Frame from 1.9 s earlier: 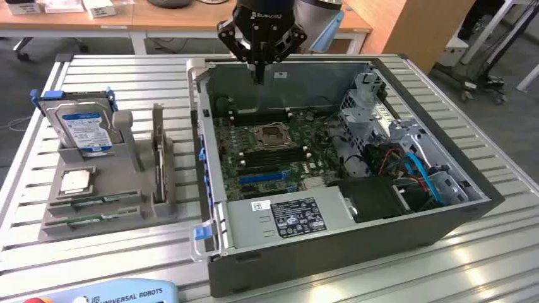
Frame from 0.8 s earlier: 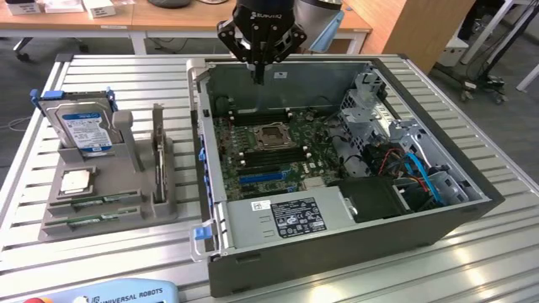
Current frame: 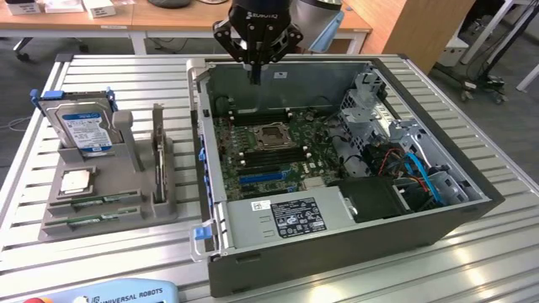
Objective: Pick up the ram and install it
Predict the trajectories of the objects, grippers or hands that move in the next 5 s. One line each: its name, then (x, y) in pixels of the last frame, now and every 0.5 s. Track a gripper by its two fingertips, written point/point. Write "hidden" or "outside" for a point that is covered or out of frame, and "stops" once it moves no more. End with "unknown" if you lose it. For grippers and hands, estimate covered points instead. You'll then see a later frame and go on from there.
gripper: (254, 81)/(254, 81) (251, 81)/(251, 81) (247, 81)/(247, 81) (242, 82)/(242, 82) (237, 82)/(237, 82) (232, 82)/(232, 82) (227, 82)/(226, 82) (221, 83)/(221, 83) (214, 83)/(214, 83) (205, 83)/(205, 83) (196, 84)/(196, 84)

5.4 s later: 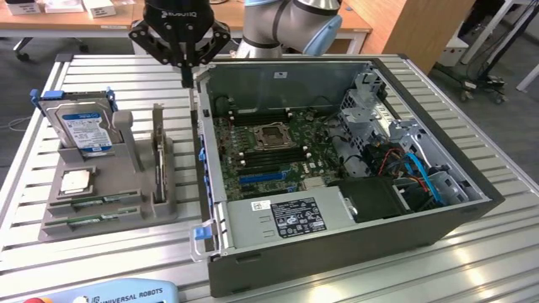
gripper: (189, 84)/(189, 84) (181, 84)/(181, 84) (173, 85)/(173, 85) (165, 85)/(165, 85) (160, 85)/(160, 85) (154, 86)/(154, 86) (146, 86)/(146, 86) (137, 87)/(137, 87) (128, 87)/(128, 87) (120, 87)/(120, 87) (112, 88)/(112, 88)

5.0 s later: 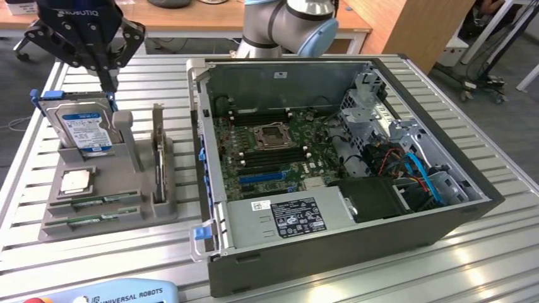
gripper: (112, 88)/(112, 88) (101, 88)/(101, 88) (92, 89)/(92, 89) (89, 89)/(89, 89) (86, 89)/(86, 89) (81, 90)/(81, 90) (75, 90)/(75, 90) (72, 91)/(72, 91) (72, 91)/(72, 91) (71, 92)/(71, 92) (70, 97)/(70, 97)

